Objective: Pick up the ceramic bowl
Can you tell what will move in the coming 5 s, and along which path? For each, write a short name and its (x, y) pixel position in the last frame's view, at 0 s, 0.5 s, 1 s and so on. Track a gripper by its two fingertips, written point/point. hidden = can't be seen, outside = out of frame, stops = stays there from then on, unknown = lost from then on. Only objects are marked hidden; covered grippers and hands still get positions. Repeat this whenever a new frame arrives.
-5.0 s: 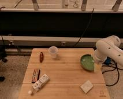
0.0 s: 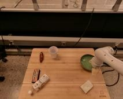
robot gripper: (94, 75)/(90, 62) (94, 76)/(90, 62) (94, 76)/(90, 62) (94, 76)/(90, 62) (94, 77)/(89, 62) (93, 77)/(89, 63) (93, 77)/(89, 63) (93, 78)/(89, 63) (93, 78)/(89, 63) (93, 78)/(89, 63) (92, 77)/(89, 65)

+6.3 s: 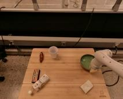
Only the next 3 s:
green ceramic bowl: (89, 63) (88, 61) (88, 60) (88, 59) (87, 56) stops
robot gripper: (91, 72)/(90, 67) (91, 69)/(91, 65) (91, 67)/(91, 63) (92, 64)/(92, 61) (92, 63)/(92, 59) stops

